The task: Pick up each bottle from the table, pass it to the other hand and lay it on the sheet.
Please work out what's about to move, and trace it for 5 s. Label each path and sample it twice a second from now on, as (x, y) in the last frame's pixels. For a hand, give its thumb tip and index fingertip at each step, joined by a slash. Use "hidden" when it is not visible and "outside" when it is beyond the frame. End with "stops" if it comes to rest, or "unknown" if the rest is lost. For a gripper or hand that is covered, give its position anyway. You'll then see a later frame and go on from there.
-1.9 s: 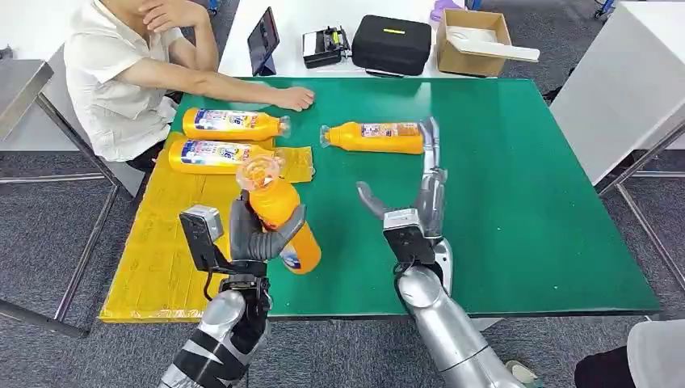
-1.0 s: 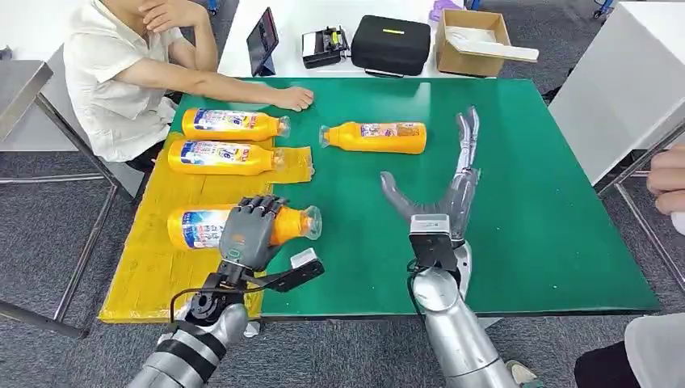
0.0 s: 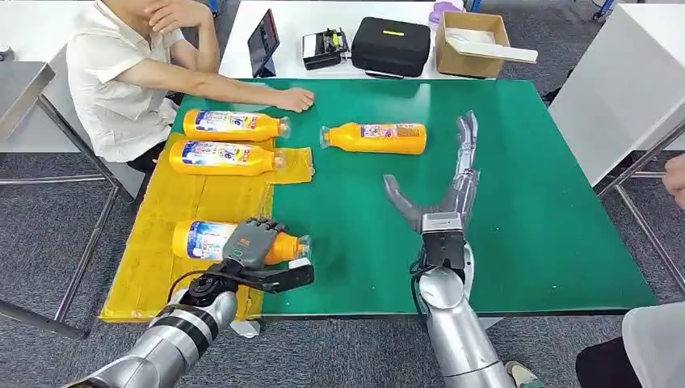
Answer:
orange detergent bottle: (238, 242) (248, 229) (247, 232) (246, 234) (246, 234) (247, 234) (247, 234) (247, 234) (247, 234) (247, 234) (246, 224)
orange detergent bottle: (376, 137) (376, 137) (376, 137) (376, 137) (381, 148) (405, 202) (415, 203) (420, 201) (421, 201) stops
left robot hand: (276, 255)/(285, 225) (289, 247)/(301, 219) (299, 248)/(309, 214) (308, 249)/(317, 207) (314, 244)/(324, 192) (317, 243)/(312, 185) (330, 248)/(296, 184) (338, 252)/(297, 184) (340, 253)/(299, 184) (345, 256)/(306, 186) (350, 258)/(311, 187)
right robot hand: (387, 177)/(461, 118) (392, 178)/(463, 121) (393, 178)/(465, 122) (393, 178)/(460, 123) (394, 181)/(435, 124) (405, 184)/(435, 134) (426, 206)/(443, 168) (434, 213)/(446, 177) (435, 213)/(447, 178) (440, 217)/(450, 182) (443, 219)/(452, 186)
human hand on the left: (309, 93)/(315, 100) (309, 93)/(315, 101) (309, 93)/(315, 100) (313, 94)/(319, 102) (335, 111)/(338, 126) (362, 184)/(356, 205) (372, 192)/(366, 214) (377, 191)/(371, 213) (379, 189)/(372, 212) (313, 194)/(304, 215) (267, 204)/(262, 232)
human hand on the right: (174, 1)/(146, 11) (174, 1)/(147, 10) (174, 1)/(145, 10) (176, 1)/(146, 10) (184, 3)/(157, 14) (206, 14)/(183, 30) (213, 17)/(191, 34) (214, 18)/(192, 36) (214, 18)/(192, 36) (209, 15)/(185, 30) (190, 12)/(163, 26)

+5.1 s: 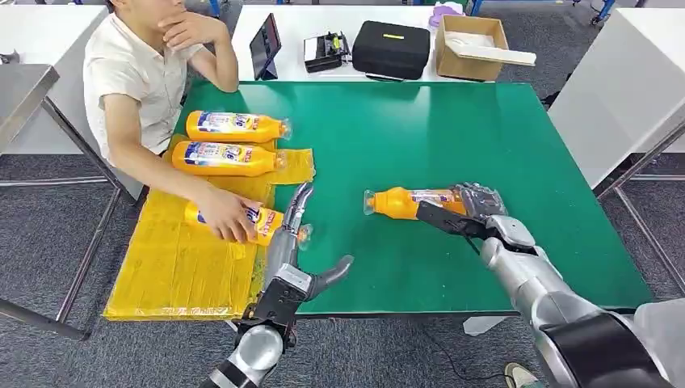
orange detergent bottle: (245, 222) (229, 195) (223, 186) (218, 182) stops
right robot hand: (443, 220)/(453, 187) (443, 220)/(453, 190) (441, 217)/(451, 179) (441, 214)/(455, 165) (440, 218)/(449, 179) (440, 217)/(447, 179) (431, 208)/(438, 168) (422, 199)/(429, 158) (420, 209)/(422, 167) (427, 217)/(428, 181) (445, 223)/(449, 185)
human hand on the left: (260, 206)/(256, 236) (241, 179)/(243, 206) (235, 171)/(238, 197) (229, 166)/(233, 194) (238, 90)/(244, 101) (219, 74)/(225, 86) (222, 74)/(227, 87) (225, 74)/(229, 89) (225, 74)/(229, 89) (217, 77)/(222, 89) (197, 75)/(201, 87)
human hand on the right: (185, 12)/(158, 26) (177, 6)/(150, 17) (172, 1)/(144, 6) (173, 0)/(147, 3) (171, 0)/(146, 12) (173, 0)/(148, 10) (174, 0)/(149, 11) stops

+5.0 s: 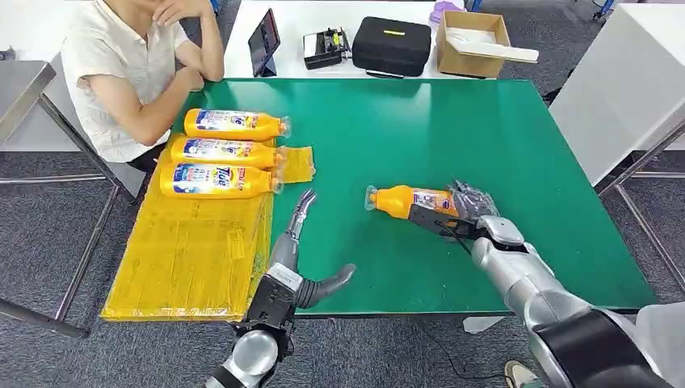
orange detergent bottle: (428, 205) (438, 202) (440, 201) (439, 201) (439, 201) (431, 183) (427, 179) (400, 191) (357, 213) (340, 221) (306, 228)
left robot hand: (353, 267)/(315, 193) (353, 268)/(315, 194) (353, 268)/(314, 194) (353, 267)/(313, 193) (352, 267)/(312, 193) (328, 285)/(291, 223) (320, 286)/(283, 228) (318, 276)/(278, 219) (316, 261)/(276, 204) (312, 256)/(272, 200) (317, 254)/(274, 201)
right robot hand: (445, 223)/(449, 185) (460, 225)/(471, 193) (462, 226)/(475, 196) (460, 227)/(475, 197) (458, 228)/(475, 199) (441, 223)/(463, 186) (435, 221)/(459, 183) (413, 235)/(430, 191) (378, 256)/(386, 205) (365, 265)/(370, 211) (334, 271)/(337, 215)
human hand on the right: (177, 0)/(154, 11) (177, 0)/(151, 5) (181, 2)/(159, 4) (186, 5)/(171, 4) (190, 7)/(183, 3) (187, 2)/(168, 5) (182, 0)/(153, 3) stops

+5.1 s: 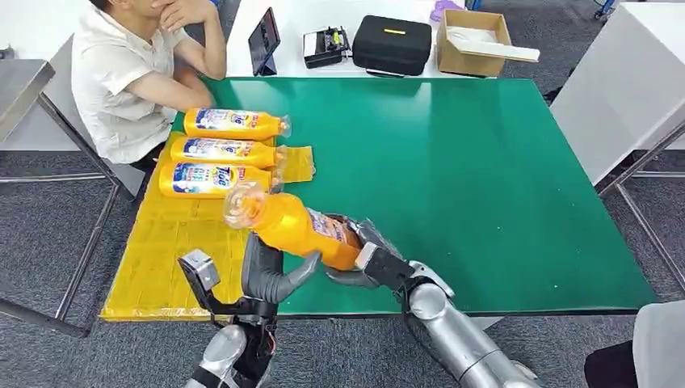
orange detergent bottle: (299, 229) (285, 227) (284, 225) (280, 226) (270, 233) (260, 240) (253, 245) (246, 247) (239, 243) (246, 236) (253, 229)
left robot hand: (318, 254)/(274, 201) (320, 254)/(277, 205) (315, 249)/(277, 202) (304, 249)/(274, 202) (284, 257)/(268, 207) (266, 264)/(262, 212) (262, 269)/(263, 222) (256, 267)/(263, 226) (255, 259)/(261, 223) (261, 252)/(270, 219) (267, 245)/(278, 214)
right robot hand: (327, 272)/(331, 215) (317, 274)/(320, 218) (313, 273)/(322, 219) (320, 266)/(334, 213) (341, 251)/(362, 195) (358, 238)/(384, 181) (355, 237)/(382, 179) (354, 239)/(380, 181) (358, 240)/(385, 181) stops
human hand on the right: (181, 0)/(151, 4) (181, 0)/(152, 3) (181, 0)/(152, 3) (176, 7)/(151, 10) (165, 24)/(148, 30) (154, 36)/(143, 46) (140, 56)/(131, 71) (128, 88)/(117, 102) (127, 83)/(111, 92) stops

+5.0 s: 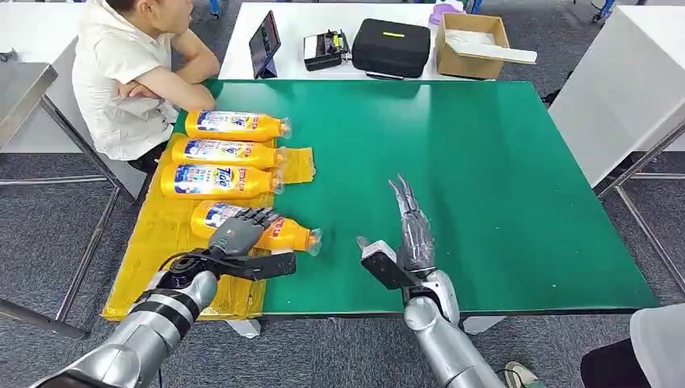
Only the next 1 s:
left robot hand: (267, 245)/(278, 214) (286, 264)/(301, 221) (305, 282)/(323, 228)
right robot hand: (360, 238)/(390, 180) (369, 232)/(411, 180) (377, 225)/(432, 180)

